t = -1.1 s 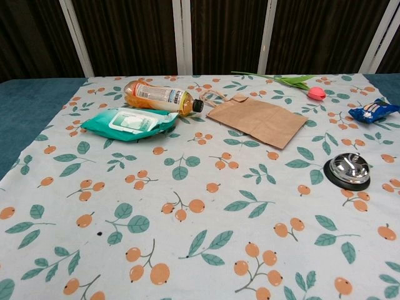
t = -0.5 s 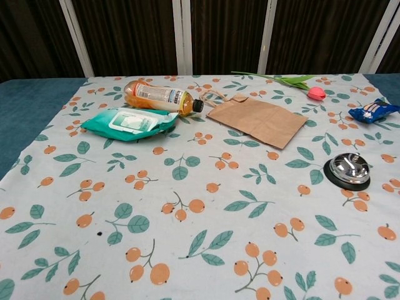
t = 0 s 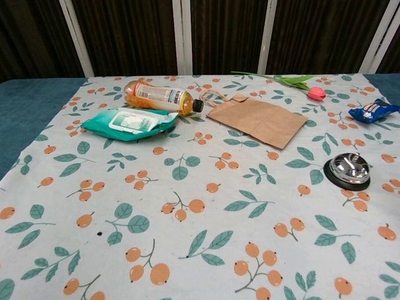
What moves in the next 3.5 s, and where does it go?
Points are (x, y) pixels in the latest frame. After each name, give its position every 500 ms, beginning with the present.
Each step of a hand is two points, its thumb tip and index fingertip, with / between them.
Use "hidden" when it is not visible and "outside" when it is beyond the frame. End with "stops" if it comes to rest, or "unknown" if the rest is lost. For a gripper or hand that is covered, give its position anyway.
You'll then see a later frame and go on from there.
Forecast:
robot hand: outside (388, 118)/(351, 82) (359, 140)/(329, 109) (334, 155)/(307, 128) (320, 159)/(294, 132) (351, 130)/(319, 95) (399, 88)/(358, 41) outside

